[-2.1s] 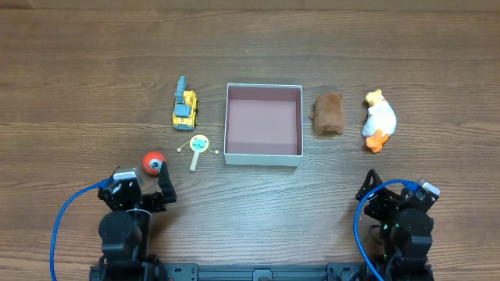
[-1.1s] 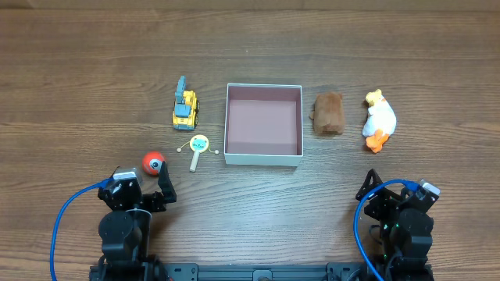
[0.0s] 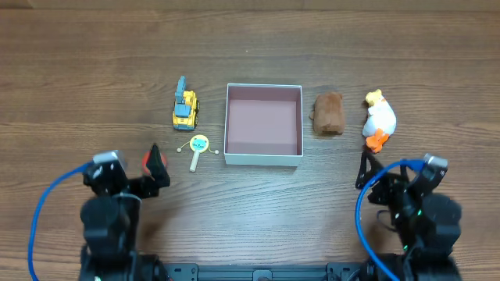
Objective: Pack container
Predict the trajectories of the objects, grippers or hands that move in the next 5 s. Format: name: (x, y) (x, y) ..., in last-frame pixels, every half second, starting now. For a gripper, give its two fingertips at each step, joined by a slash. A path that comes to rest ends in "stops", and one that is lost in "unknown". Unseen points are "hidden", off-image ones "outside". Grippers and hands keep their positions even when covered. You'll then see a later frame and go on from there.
brown plush animal: (329, 114) (329, 114) (329, 114) (328, 110) (326, 105) (301, 110) (269, 116) (244, 122) stops
robot's left gripper: (114, 156)/(155, 146) (128, 122)/(168, 111) (143, 133)/(178, 122) (150, 145)/(183, 133) stops
robot's right gripper: (364, 153)/(400, 161) (366, 97)/(406, 108) (321, 107)/(356, 113) (323, 114)/(339, 117) (332, 116)/(335, 117) (260, 99)/(264, 99) (243, 125)/(248, 125) (234, 124)/(259, 121) (310, 81)/(356, 85) (370, 105)/(405, 121) (366, 124)/(386, 132)

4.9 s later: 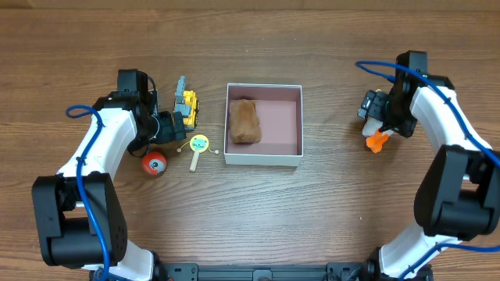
white plush duck: (380, 120) (366, 119) (288, 93) (284, 115) stops
yellow toy excavator: (185, 106) (185, 106) (185, 106) (185, 106) (185, 106) (185, 106) (185, 106) (185, 106) (184, 106) (204, 99) (249, 104)
robot's left gripper: (150, 145)/(183, 134) (150, 145)/(184, 134) (150, 145)/(184, 134) (150, 145)/(184, 134) (146, 143)/(180, 133) (152, 130)/(187, 121) (160, 85)/(199, 88) (169, 108)/(203, 111) (177, 113)/(196, 115) (178, 91)/(200, 91) (254, 110)/(276, 113)
robot's right gripper: (363, 116)/(393, 129) (361, 123)/(367, 125) (288, 102)/(294, 103) (277, 121)/(293, 123) (269, 95)/(305, 94) (345, 92)/(390, 104) (347, 99)/(388, 112) (346, 100)/(387, 113) (346, 104)/(387, 117) (347, 109)/(388, 122) (347, 111)/(388, 124)

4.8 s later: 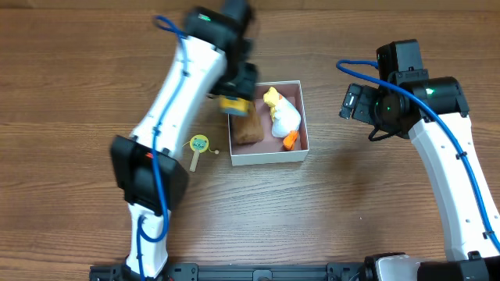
yellow toy excavator: (238, 88) (266, 126) (264, 134) (265, 139) (268, 142) stops
robot's left gripper: (229, 97)/(252, 99) (252, 132)/(273, 134) (251, 128)/(265, 144) (260, 133)/(266, 152) (252, 105)/(271, 140) (188, 90)/(228, 105) (132, 139)/(174, 137) (139, 165)/(176, 157) (145, 171)/(166, 167) (157, 132)/(163, 131) (254, 90)/(268, 94)

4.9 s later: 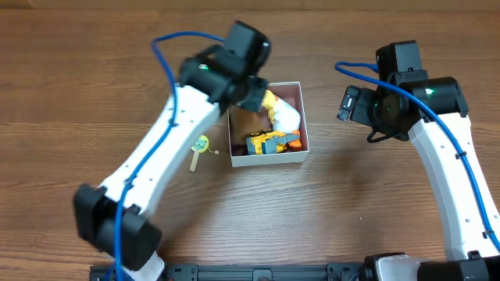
white box with pink interior: (267, 124) (267, 124) (267, 124) (266, 124) (259, 123) stops
brown plush animal: (245, 119) (245, 119) (245, 119) (245, 119) hidden (231, 117) stops
red toy ball: hidden (264, 118) (265, 120) (264, 122) (255, 122) stops
small rattle drum with wooden handle: (198, 149) (198, 149) (198, 149) (198, 149) hidden (198, 149) (198, 149) (198, 149) (196, 151) (201, 130) (228, 106)
robot's left gripper: (242, 91)/(256, 95) (256, 112)/(279, 119) (268, 112)/(269, 112) (273, 124)/(273, 124) (267, 129)/(270, 130) (221, 118)/(252, 128) (130, 139)/(170, 137) (173, 159)/(202, 159) (189, 165)/(200, 166) (188, 149)/(191, 150) (226, 126)/(229, 126)

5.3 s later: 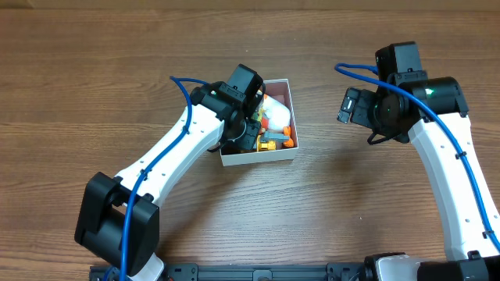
small rattle drum with wooden handle: (252, 119) (241, 140) (238, 144) stops
robot's left gripper: (240, 140)/(245, 142) (220, 123)/(244, 130) (118, 111)/(175, 109) (49, 165)/(116, 150) (50, 164)/(116, 148) (50, 164)/(116, 148) (50, 164)/(116, 148) (50, 164)/(115, 148) (50, 164)/(115, 148) (50, 164)/(115, 148) (38, 162)/(103, 140)
robot's right gripper: (344, 115)/(385, 128) (344, 116)/(385, 128) (349, 100)/(393, 110) (406, 166)/(457, 165) (393, 184)/(443, 184) (410, 160)/(462, 168) (368, 147)/(408, 155) (348, 169)/(383, 172) stops

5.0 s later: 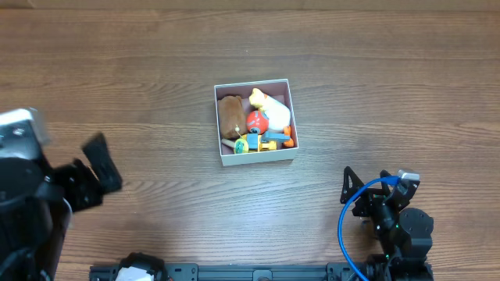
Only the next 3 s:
robot's left gripper: (38, 162)/(103, 140) (68, 162)/(111, 135) (115, 182)/(146, 160) (110, 181)/(138, 158) stops

